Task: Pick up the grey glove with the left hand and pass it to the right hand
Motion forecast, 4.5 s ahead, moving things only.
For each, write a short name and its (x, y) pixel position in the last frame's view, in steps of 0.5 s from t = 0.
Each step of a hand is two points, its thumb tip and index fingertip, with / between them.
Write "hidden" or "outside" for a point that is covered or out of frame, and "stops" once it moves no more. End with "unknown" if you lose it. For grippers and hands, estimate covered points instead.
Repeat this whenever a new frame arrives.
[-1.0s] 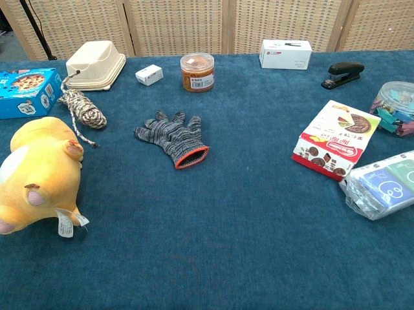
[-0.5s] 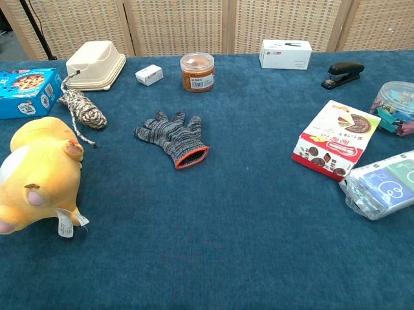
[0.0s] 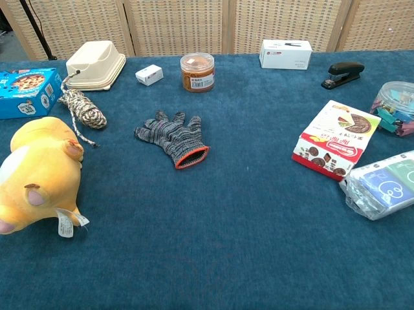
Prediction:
grey knit glove with orange cuff: (174, 138) (174, 138) (174, 138) (174, 138) (178, 136) (186, 122) (205, 98) (241, 76) (268, 75) (276, 82)
left robot hand: outside (75, 117)/(132, 58) (114, 135)/(162, 86) (141, 140)/(178, 102) (155, 129)/(168, 117) (164, 111)/(174, 100) (182, 87)/(192, 76) (217, 66)/(226, 54) (242, 66)/(251, 53) (248, 73)/(256, 61)
right robot hand: outside outside outside outside outside outside outside outside (400, 193)/(330, 103) (375, 193)/(313, 104)

